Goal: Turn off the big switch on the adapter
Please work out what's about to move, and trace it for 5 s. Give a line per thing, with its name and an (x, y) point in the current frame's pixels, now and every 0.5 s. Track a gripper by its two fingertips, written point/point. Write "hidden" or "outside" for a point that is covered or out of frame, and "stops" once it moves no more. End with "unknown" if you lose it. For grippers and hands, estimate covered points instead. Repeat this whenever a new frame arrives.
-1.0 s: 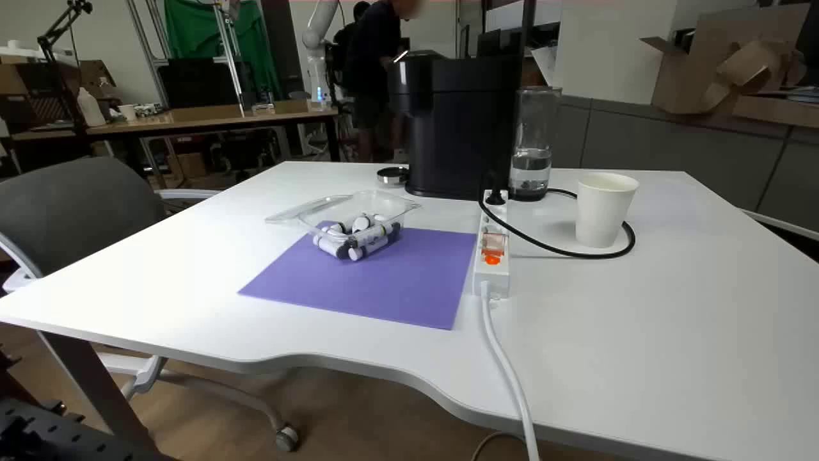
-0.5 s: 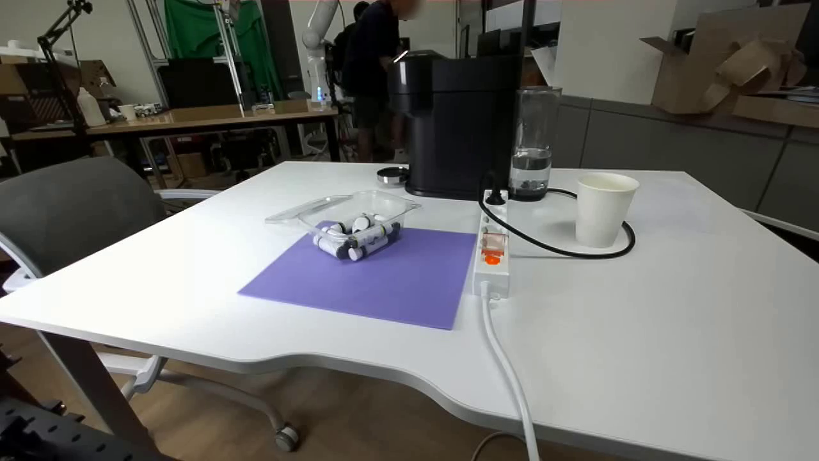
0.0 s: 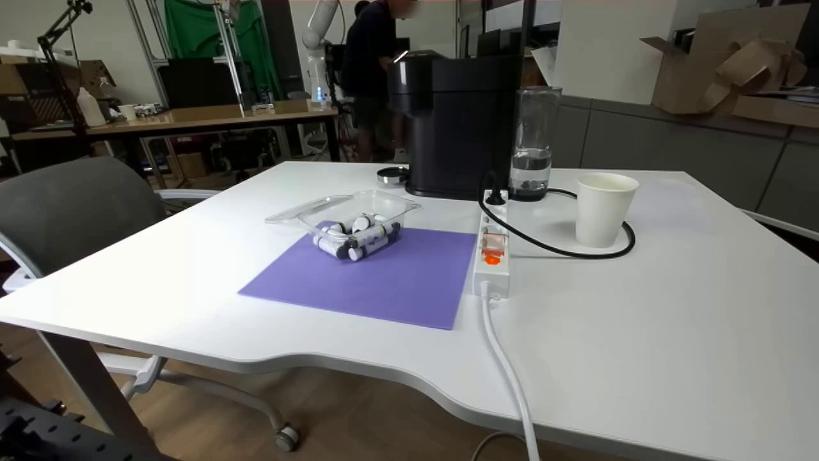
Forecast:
black Robotiq gripper: outside (209, 18)/(297, 18) (243, 32)/(334, 32) (306, 63)/(395, 61) (433, 138)/(517, 134) (452, 187)/(500, 188) (466, 200)/(481, 201) (475, 211)/(480, 211) (477, 230)/(482, 230) (482, 247)/(488, 247) (491, 254)/(496, 254)

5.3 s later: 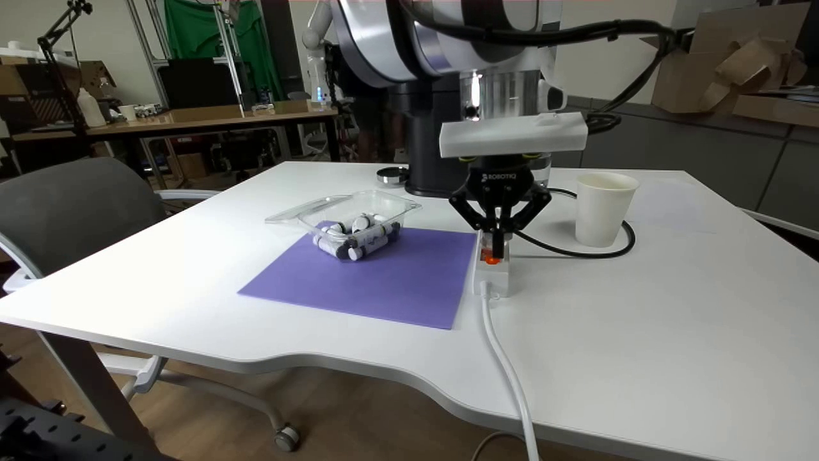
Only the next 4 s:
black Robotiq gripper: (495, 257)/(500, 257) (486, 255)/(491, 255) (487, 257)/(492, 257) (489, 261)/(494, 261) (486, 264)/(491, 264) (480, 259)/(485, 259) (469, 220)/(480, 220) (447, 171)/(486, 167) (417, 140)/(482, 133)

